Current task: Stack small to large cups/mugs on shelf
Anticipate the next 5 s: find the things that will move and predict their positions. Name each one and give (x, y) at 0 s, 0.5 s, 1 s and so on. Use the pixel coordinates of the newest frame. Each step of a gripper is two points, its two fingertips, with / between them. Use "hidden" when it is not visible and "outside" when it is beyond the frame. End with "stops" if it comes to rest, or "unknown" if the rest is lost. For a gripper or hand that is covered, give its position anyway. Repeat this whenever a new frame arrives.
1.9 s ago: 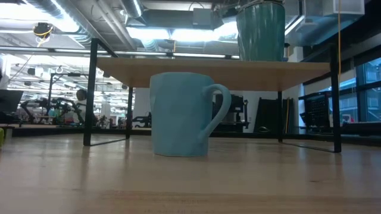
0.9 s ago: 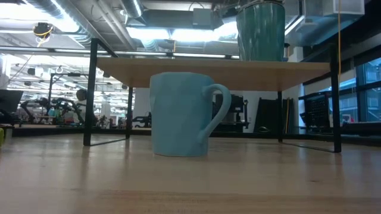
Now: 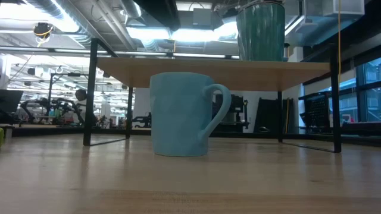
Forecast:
light blue faceted mug: (186, 114) (186, 114) (185, 114) (185, 114) (185, 114) (183, 113) (186, 72) (184, 51) (182, 37) (168, 19) (143, 0)
robot's left gripper: (174, 29)/(167, 25) (174, 52)/(163, 47) (179, 66)/(170, 66) (178, 81)/(170, 81) (173, 94)/(162, 97) (171, 93)/(167, 94) (167, 65)/(165, 65) outside outside outside outside

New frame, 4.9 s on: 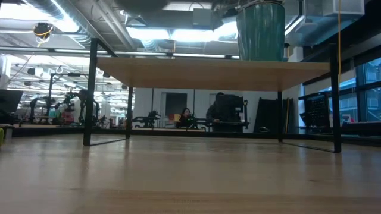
light blue faceted mug: (143, 0) hidden hidden (0, 74) (0, 84) (0, 98) stops
robot's left gripper: outside outside outside outside outside outside outside/(5, 40) outside outside outside outside

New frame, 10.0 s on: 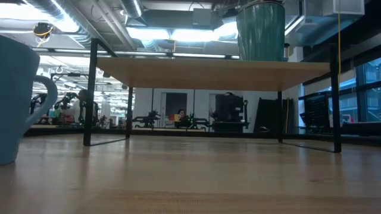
light blue faceted mug: (0, 98) (0, 93) (11, 61) (70, 25) (162, 5) (187, 19) (196, 27) (197, 34) (200, 36) stops
robot's left gripper: outside outside outside outside outside outside (190, 12)/(190, 12) (194, 23)/(194, 22) (200, 21)/(200, 20) stops

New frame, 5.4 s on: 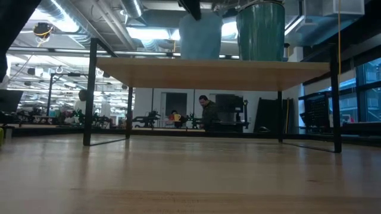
robot's left gripper: (196, 21)/(196, 19) outside outside outside outside (173, 5)/(173, 2) (177, 34)/(177, 32) (182, 39)/(182, 36) (181, 48)/(182, 45) (178, 53)/(178, 50) (180, 48)/(181, 44)
robot's right gripper: outside outside outside outside outside outside (225, 24)/(225, 25) (235, 49)/(235, 49) (230, 44)/(230, 44) (230, 42)/(230, 43) (228, 37)/(228, 38)

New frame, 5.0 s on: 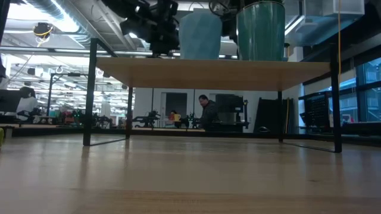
robot's left gripper: (180, 48)/(181, 44) (183, 45)/(184, 41) (183, 47)/(185, 44) (184, 47)/(185, 44) (185, 48)/(186, 45) (190, 46)/(191, 42) (188, 46)/(190, 42) (187, 48)/(189, 45) (182, 49)/(183, 46) (183, 46)/(184, 42) (185, 48)/(186, 45)
robot's right gripper: (228, 37)/(228, 38) (227, 39)/(227, 39) (224, 39)/(224, 39) (221, 42)/(221, 43) (216, 43)/(216, 44) (213, 43)/(212, 44) (210, 45)/(210, 45) (211, 43)/(211, 43) (209, 44)/(209, 44) (207, 47)/(207, 47) (205, 45)/(205, 45)

